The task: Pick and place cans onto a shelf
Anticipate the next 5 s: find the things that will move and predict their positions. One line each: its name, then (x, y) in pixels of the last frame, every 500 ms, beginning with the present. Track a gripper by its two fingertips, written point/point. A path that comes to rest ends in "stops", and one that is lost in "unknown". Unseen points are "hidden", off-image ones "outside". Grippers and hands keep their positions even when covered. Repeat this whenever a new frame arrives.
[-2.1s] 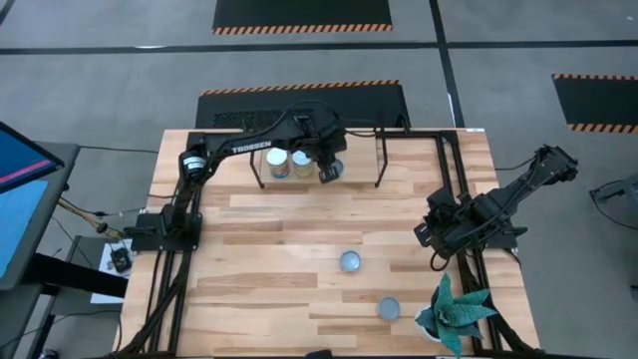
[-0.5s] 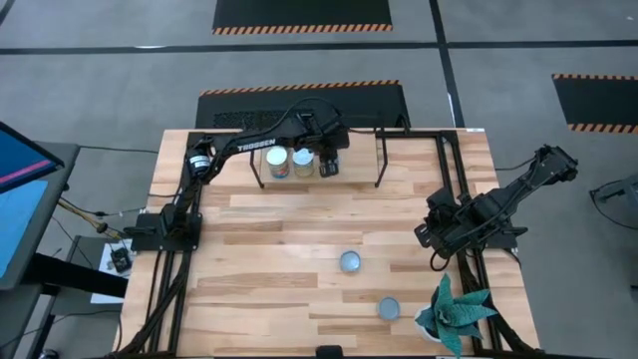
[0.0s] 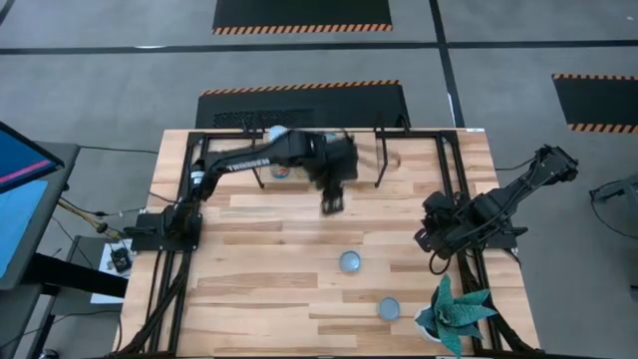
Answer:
short silver can: (350, 261) (350, 261) (350, 261) (350, 261) (350, 261) (349, 262) (347, 263) (342, 253) (338, 228) (342, 176) (358, 147)
robot's left gripper: (343, 189)/(344, 192) (310, 224)/(310, 229) (301, 237)/(301, 242) (281, 247)/(280, 251) (284, 218)/(284, 222) (279, 240)/(279, 244) (280, 243)/(280, 247) (280, 243)/(280, 247) (274, 242)/(274, 246) (275, 245)/(274, 249) (279, 229)/(279, 233)
robot's right gripper: (422, 220)/(427, 215) (390, 226)/(394, 221) (379, 245)/(383, 240) (358, 246)/(362, 241) (354, 240)/(357, 235) (354, 256)/(357, 251) (351, 258)/(355, 253) (342, 250)/(343, 249) (338, 222)/(339, 222) (344, 170)/(344, 170) (359, 141)/(359, 141)

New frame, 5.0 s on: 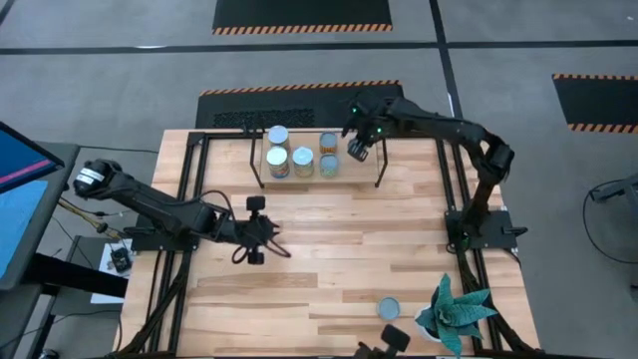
short silver can: (358, 147) (355, 151) (350, 157) (353, 160) (352, 160) (352, 158) (353, 156) (353, 151) (353, 151) (353, 151) hidden
robot's left gripper: (279, 229)/(279, 233) (280, 214)/(280, 218) stops
robot's right gripper: (359, 141)/(359, 141) (355, 141)/(355, 140) (353, 150)/(353, 150) (351, 153)/(352, 152) (351, 155)/(352, 152) (349, 156)/(350, 150) (346, 161)/(346, 155) (347, 151)/(347, 144) (347, 154)/(348, 148) (351, 150)/(352, 144) (350, 159)/(352, 153)

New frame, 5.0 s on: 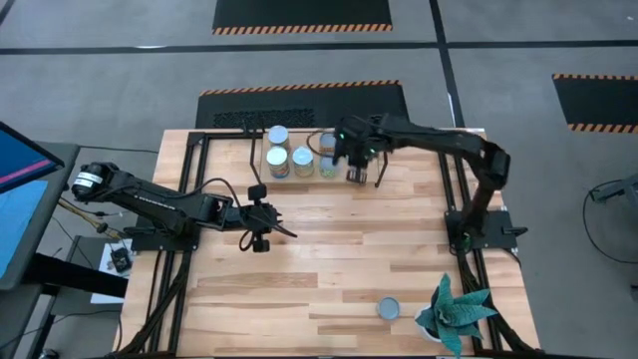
short can with orange label: (389, 308) (389, 308) (389, 308) (389, 308) (389, 308) (389, 308) (389, 308) (389, 308) (388, 309) (385, 308) (373, 291)
robot's right gripper: (350, 159)/(352, 153) (369, 230)/(370, 223) (384, 280)/(384, 272) (395, 287)/(396, 280) (388, 287)/(389, 279) (392, 282)/(393, 275) (391, 298)/(392, 291) (388, 303)/(389, 295) (388, 301)/(389, 294) (384, 304)/(386, 297) (373, 275)/(373, 275)

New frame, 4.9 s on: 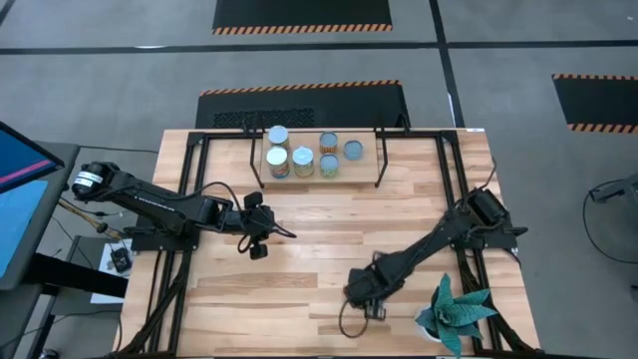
short can with orange label: (375, 302) (368, 246) (361, 190) (357, 168) (356, 168) (355, 169) (355, 169) hidden (355, 169) stops
robot's left gripper: (277, 226)/(278, 230) (277, 226)/(277, 230) (277, 220)/(277, 224) (278, 217)/(278, 221) (278, 215)/(278, 219) (278, 215)/(278, 219) (277, 214)/(278, 217) (253, 203)/(253, 207) (251, 204)/(252, 208) (239, 214)/(238, 218) (245, 222)/(244, 225)
robot's right gripper: (375, 287)/(375, 286) (361, 204)/(361, 204) (356, 169)/(356, 169) (358, 164)/(358, 164) (357, 162)/(357, 162) (357, 163)/(358, 159) (353, 159)/(354, 155) (342, 175)/(343, 170) (334, 234)/(332, 227) (328, 264)/(326, 257) (348, 274)/(345, 268)

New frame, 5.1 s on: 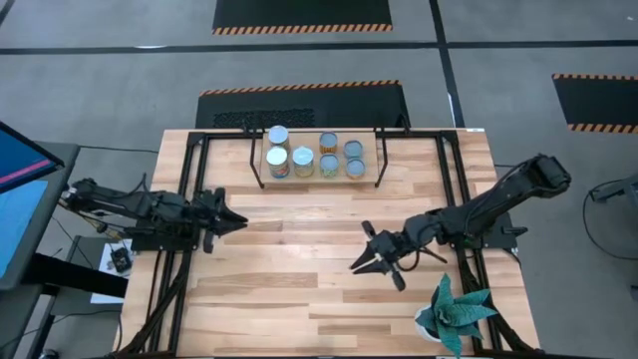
robot's left gripper: (247, 222)/(247, 225) (242, 222)/(241, 226) (239, 220)/(238, 224) (236, 236)/(234, 240) (241, 233)/(239, 237) (244, 232)/(242, 236) stops
robot's right gripper: (352, 273)/(349, 268) (374, 258)/(371, 253) (398, 249)/(394, 244) (401, 241)/(398, 236) (397, 239)/(395, 233) (399, 236)/(397, 230) (404, 230)/(401, 224) (401, 224)/(400, 219) stops

